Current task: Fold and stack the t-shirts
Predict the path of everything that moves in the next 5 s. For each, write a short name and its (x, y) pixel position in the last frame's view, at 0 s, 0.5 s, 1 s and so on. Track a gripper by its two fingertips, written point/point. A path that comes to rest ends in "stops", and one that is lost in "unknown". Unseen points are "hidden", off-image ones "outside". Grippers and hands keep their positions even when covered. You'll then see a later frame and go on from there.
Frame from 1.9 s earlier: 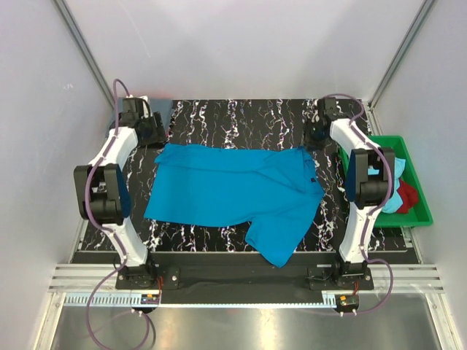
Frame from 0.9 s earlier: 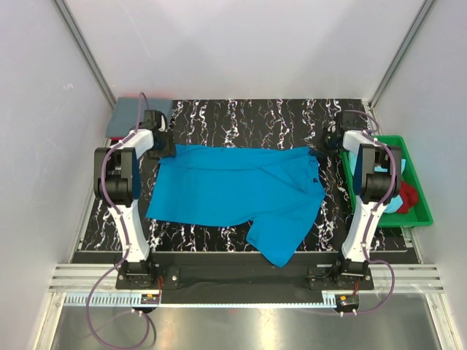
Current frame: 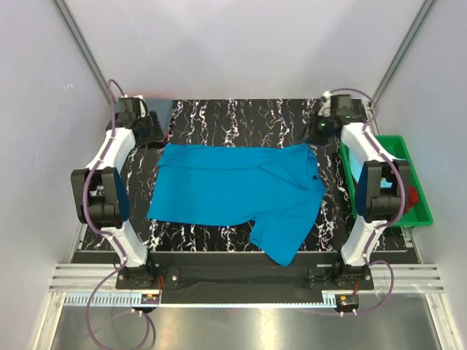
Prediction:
robot's left gripper: (148, 143)/(163, 139) (153, 164)/(164, 159) (160, 164)/(168, 160) (163, 164)/(163, 164) (159, 166)/(160, 166) (159, 171)/(162, 169) (147, 168)/(153, 166) (138, 178)/(146, 172) (144, 204)/(151, 195) (147, 204)/(154, 196) (149, 202)/(156, 194)
robot's right gripper: (298, 139)/(305, 142) (278, 164)/(287, 164) (276, 170)/(283, 170) (283, 166)/(283, 166) (289, 176)/(289, 176) (285, 186)/(289, 184) (278, 181)/(283, 181) (278, 233)/(282, 235) (282, 259)/(288, 263) (286, 261)/(293, 268) (285, 260)/(291, 268)

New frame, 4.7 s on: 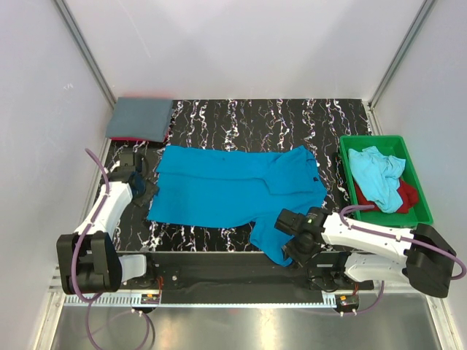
blue t-shirt: (244, 195) (244, 195) (244, 195) (244, 194) (243, 192) (242, 191) (240, 188) (239, 182) (239, 179) stops
robot's left gripper: (149, 204)/(155, 196) (149, 201)/(156, 193) (148, 199)/(155, 191) (148, 203)/(153, 194) (151, 218)/(155, 211) (150, 223)/(153, 216) (151, 212)/(151, 212) (153, 190)/(153, 190) (154, 178)/(154, 178) (158, 172)/(158, 172) (151, 172)/(154, 167)
robot's right gripper: (286, 260)/(292, 268) (285, 258)/(290, 266) (285, 264)/(288, 267) (283, 249)/(283, 249) (285, 236)/(285, 236) (291, 231)/(291, 231) (298, 217)/(298, 217) (305, 181)/(305, 181) (298, 167)/(298, 167) (299, 163)/(299, 163) (299, 161)/(299, 161)

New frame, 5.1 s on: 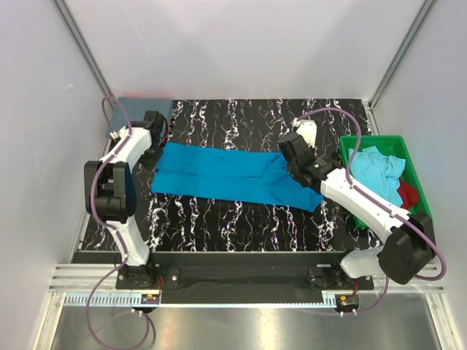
robot's left gripper: (149, 170)/(153, 165) (155, 173)/(159, 169) (158, 181)/(161, 177) (158, 183)/(161, 179) (156, 186)/(160, 183) (156, 187)/(159, 183) (155, 184)/(158, 180) (158, 168)/(161, 164) (160, 173)/(164, 170) (145, 173)/(150, 168) (151, 174)/(153, 172)
robot's right gripper: (298, 162)/(298, 162) (300, 159)/(300, 159) (288, 162)/(288, 162) (280, 149)/(280, 149) (280, 150)/(280, 150) (274, 148)/(274, 148) (282, 151)/(287, 147) (277, 138)/(283, 137) (269, 161)/(273, 161) (270, 158)/(274, 159) (270, 157)/(274, 158)

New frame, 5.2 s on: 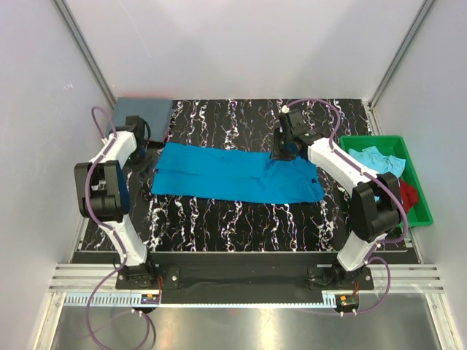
robot's left gripper: (144, 178)/(147, 174) (151, 178)/(154, 172) (154, 179)/(157, 174) (156, 179)/(158, 174) (158, 176)/(159, 175) (155, 173)/(155, 173) (157, 164)/(157, 164) (158, 167)/(159, 166) (153, 159)/(156, 156) (162, 167)/(166, 165) (164, 170)/(167, 168)
robot's right gripper: (270, 157)/(274, 158) (271, 155)/(275, 155) (272, 155)/(276, 156) (272, 155)/(276, 155) (272, 154)/(276, 155) (272, 154)/(276, 155) (273, 154)/(277, 155) (281, 156)/(286, 157) (292, 154)/(299, 156) (299, 176)/(307, 178) (301, 184)/(308, 186)

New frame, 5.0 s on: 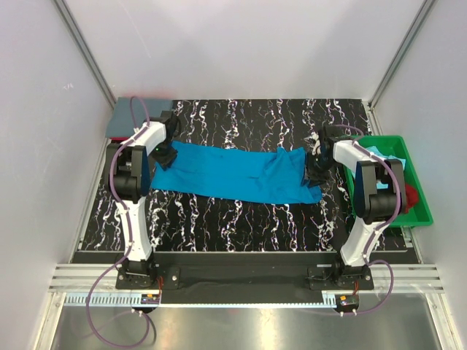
blue t-shirt: (237, 174) (238, 173) (239, 173) (239, 173) (240, 172) (245, 167) (249, 163) (241, 169) (234, 174) (232, 172) (237, 168)
robot's left gripper: (164, 170)/(167, 168) (162, 171)/(165, 168) (160, 170)/(164, 167) (157, 161)/(159, 159) (154, 163)/(157, 160) (177, 151)/(180, 149) (200, 181)/(202, 180) (188, 192)/(191, 190) (175, 201)/(178, 199) (171, 173)/(176, 170) (178, 169)/(185, 166)
robot's right gripper: (301, 184)/(308, 186) (311, 187)/(311, 187) (313, 181)/(319, 183) (301, 162)/(305, 165) (290, 171)/(293, 174) (297, 158)/(300, 160) (293, 138)/(297, 140) (302, 130)/(309, 136) (308, 167)/(313, 173) (311, 173)/(312, 174) (318, 145)/(318, 145)

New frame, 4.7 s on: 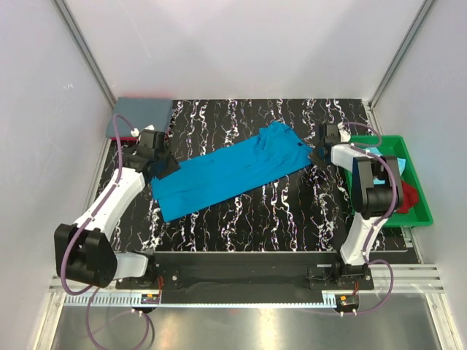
blue t-shirt: (232, 171) (241, 165) (248, 166) (251, 175) (251, 180) (251, 180) (254, 179) (263, 179) (261, 181) stops
robot's left gripper: (172, 171)/(179, 168) (194, 172)/(196, 172) (210, 200)/(211, 200) (230, 229)/(232, 229) (206, 192)/(211, 192) (189, 205)/(195, 204) (202, 211)/(202, 211) (223, 224)/(223, 224) (221, 226)/(222, 226) (203, 177)/(210, 175) (186, 171)/(193, 169)
robot's right gripper: (313, 161)/(313, 161) (320, 130)/(325, 133) (321, 115)/(333, 124) (310, 140)/(321, 151) (302, 150)/(310, 159) (301, 141)/(308, 150) (302, 136)/(302, 136) (295, 124)/(296, 124) (301, 120)/(306, 124) (254, 120)/(260, 120) (246, 123)/(251, 120)

